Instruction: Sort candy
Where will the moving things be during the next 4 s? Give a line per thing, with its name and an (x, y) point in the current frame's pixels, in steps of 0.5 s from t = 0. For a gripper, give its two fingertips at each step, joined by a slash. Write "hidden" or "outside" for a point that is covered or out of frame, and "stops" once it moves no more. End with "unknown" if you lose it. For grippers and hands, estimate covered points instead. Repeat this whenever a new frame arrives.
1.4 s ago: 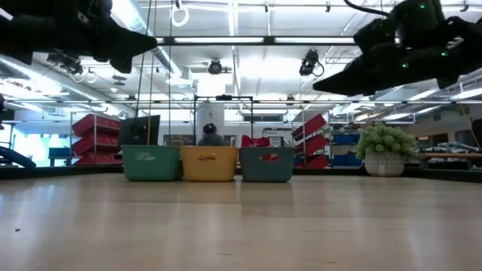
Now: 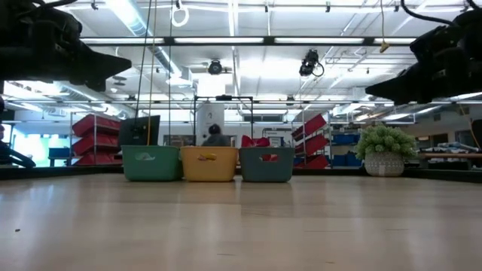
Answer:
robot's left gripper: (130, 64)/(130, 64) (130, 63)/(129, 63) (130, 63)/(130, 62) (130, 77)/(130, 77) stops
robot's right gripper: (366, 91)/(366, 91) (371, 74)/(371, 74) (367, 75)/(367, 75) (366, 87)/(366, 87) stops

